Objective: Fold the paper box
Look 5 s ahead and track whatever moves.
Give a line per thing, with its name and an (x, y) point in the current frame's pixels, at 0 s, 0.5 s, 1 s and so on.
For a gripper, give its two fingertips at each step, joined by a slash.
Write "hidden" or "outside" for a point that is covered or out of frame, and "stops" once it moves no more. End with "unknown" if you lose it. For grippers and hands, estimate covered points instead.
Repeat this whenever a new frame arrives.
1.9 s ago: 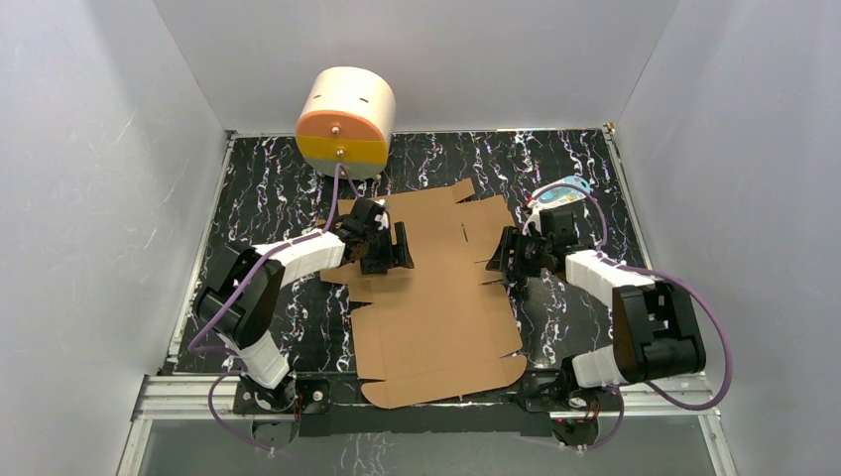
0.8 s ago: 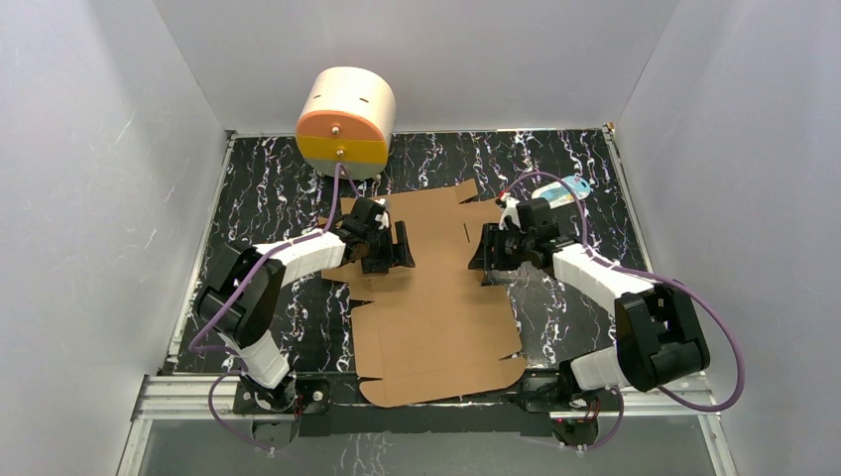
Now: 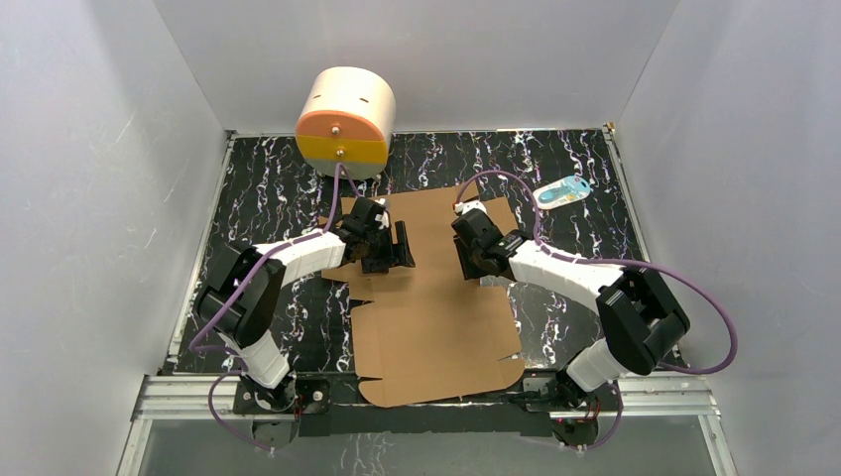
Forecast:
robot's left gripper: (391, 268)/(413, 264) (378, 259)/(401, 254) (334, 222)/(358, 210) (332, 208)/(346, 197) (347, 206)/(351, 203) (356, 202)/(356, 202) (369, 194)/(369, 194) (375, 195)/(375, 195) (376, 191)/(376, 191) (375, 192)/(375, 192) (368, 195)/(372, 195)
robot's right gripper: (468, 270)/(479, 267) (465, 262)/(486, 257) (447, 245)/(474, 238) (431, 255)/(459, 245) (428, 260)/(456, 250) (427, 248)/(455, 235) (430, 207)/(455, 185) (437, 195)/(451, 171) (436, 209)/(442, 192) (438, 201)/(439, 198) (430, 198)/(430, 197)

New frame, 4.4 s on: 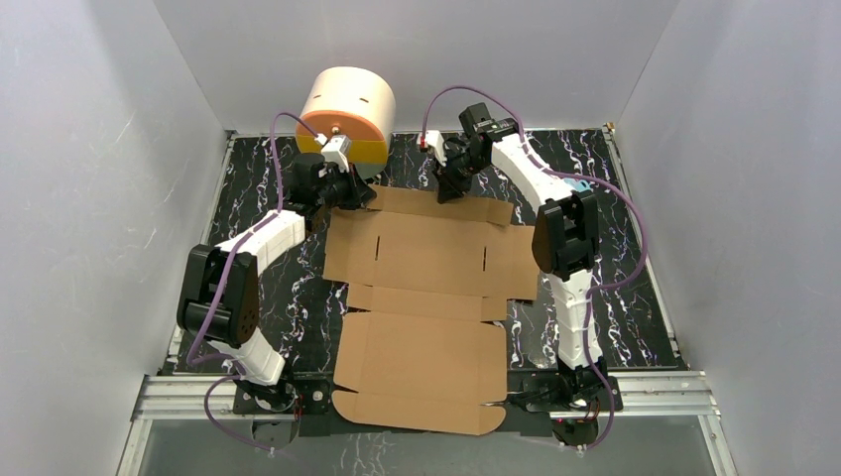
brown cardboard box: (426, 308) (422, 306) (421, 300) (430, 281) (431, 279) (432, 276) (433, 275) (436, 275) (438, 276) (438, 280) (438, 284)
robot's left gripper: (375, 192)/(375, 192) (370, 195)/(374, 195) (344, 197)/(359, 194) (305, 197)/(324, 187) (307, 202)/(329, 191) (314, 211)/(336, 200) (335, 213)/(357, 205) (350, 220)/(365, 215) (360, 222)/(369, 219) (369, 228)/(379, 225) (374, 246)/(384, 244)
robot's right gripper: (438, 201)/(439, 197) (433, 198)/(433, 197) (433, 202)/(433, 201) (430, 179)/(430, 179) (432, 195)/(432, 194) (432, 201)/(432, 201) (431, 203)/(430, 202) (432, 204)/(432, 203) (434, 202)/(433, 201) (434, 209)/(434, 207) (435, 222)/(435, 221)

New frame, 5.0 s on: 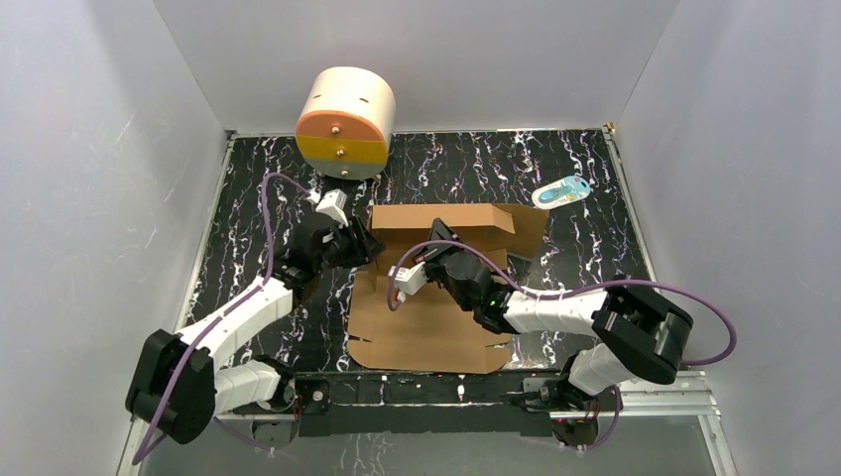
robot's left gripper: (374, 247)/(384, 245) (366, 237)/(382, 237) (311, 233)/(329, 226) (333, 236)/(351, 230) (350, 253)/(367, 252) (356, 240)/(374, 244) (360, 233)/(379, 238) (357, 238)/(379, 246) (353, 238)/(376, 246) (358, 247)/(380, 255) (364, 239)/(384, 246)

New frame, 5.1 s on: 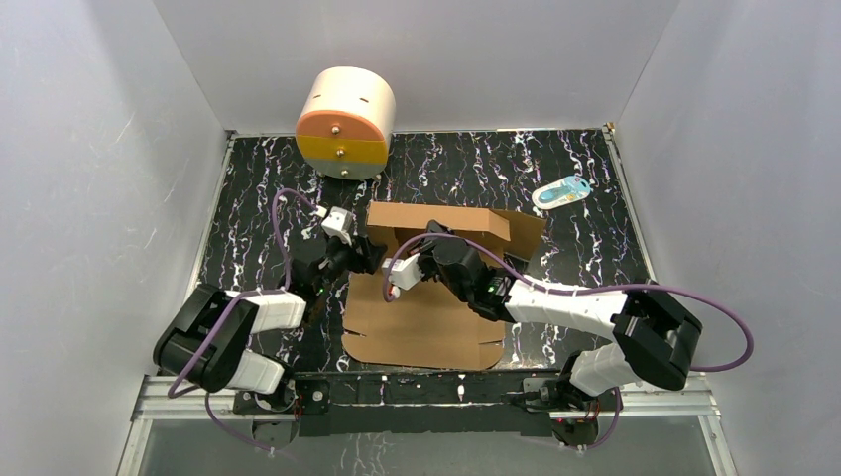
brown cardboard box: (432, 284) (429, 283) (426, 281) (423, 280) (421, 279) (419, 279) stops
robot's left gripper: (365, 237)/(384, 244) (369, 233)/(380, 236) (368, 227)/(376, 229) (366, 220)/(375, 221) (364, 218)/(370, 218) (360, 216)/(365, 216) (356, 214)/(361, 213) (342, 224)/(362, 220) (329, 234)/(359, 229) (329, 223)/(363, 217) (328, 207)/(356, 197)
robot's right gripper: (430, 226)/(429, 225) (427, 226)/(426, 225) (424, 224)/(423, 223) (421, 224)/(420, 223) (418, 225)/(418, 224) (417, 224)/(417, 223) (416, 222)/(416, 221) (415, 222)/(414, 219) (418, 233)/(419, 208) (435, 215)/(466, 186) (474, 203)/(502, 203)

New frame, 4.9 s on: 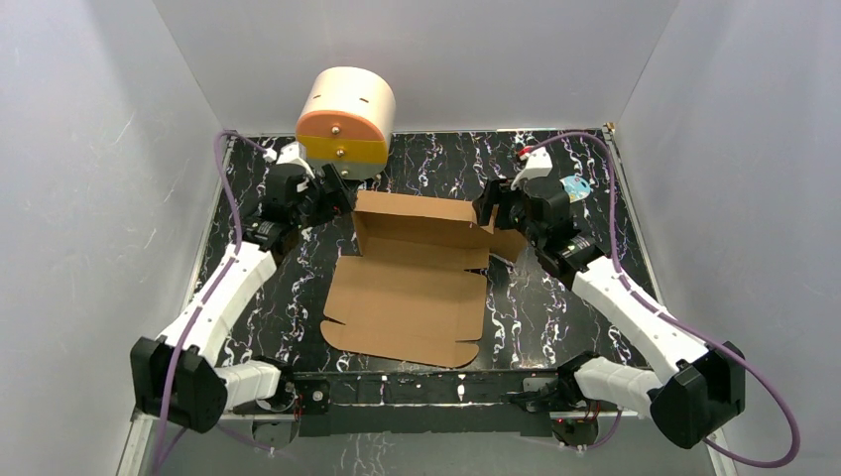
brown cardboard box: (414, 277) (410, 279) (407, 280) (404, 279) (403, 279) (403, 279) (398, 281) (392, 282) (388, 283) stops
robot's left gripper: (325, 206)/(354, 196) (341, 214)/(365, 204) (332, 225)/(357, 215) (343, 227)/(370, 225) (387, 258)/(411, 263) (405, 254)/(430, 263) (419, 251)/(444, 265) (430, 251)/(456, 268) (438, 252)/(464, 268) (429, 250)/(449, 258) (418, 253)/(434, 257)
robot's right gripper: (475, 201)/(504, 200) (458, 212)/(479, 214) (440, 215)/(454, 216) (454, 212)/(479, 203) (492, 225)/(520, 216) (492, 223)/(508, 216) (485, 227)/(490, 223) (479, 233)/(482, 230) stops

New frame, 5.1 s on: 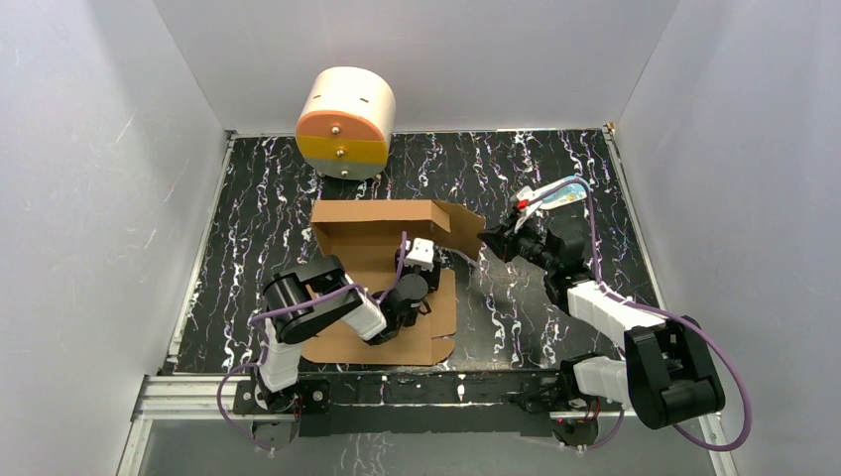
brown cardboard box: (384, 280) (381, 280) (377, 279) (376, 279) (376, 279) (375, 281) (376, 285) (376, 285) (375, 274) (372, 262) (368, 260)
robot's left gripper: (416, 253)/(432, 257) (411, 255)/(421, 256) (411, 258)/(421, 259) (417, 258)/(428, 261) (413, 252)/(433, 258) (410, 252)/(436, 262) (415, 258)/(441, 271) (419, 253)/(442, 263) (409, 254)/(422, 258) stops
robot's right gripper: (478, 233)/(480, 231) (473, 236)/(474, 235) (472, 233)/(488, 221) (463, 220)/(478, 205) (460, 216)/(462, 213) (462, 225)/(462, 224) (463, 235)/(464, 234) (465, 240)/(466, 239) (465, 239)/(467, 238) (464, 246)/(466, 244) (450, 248)/(454, 244)

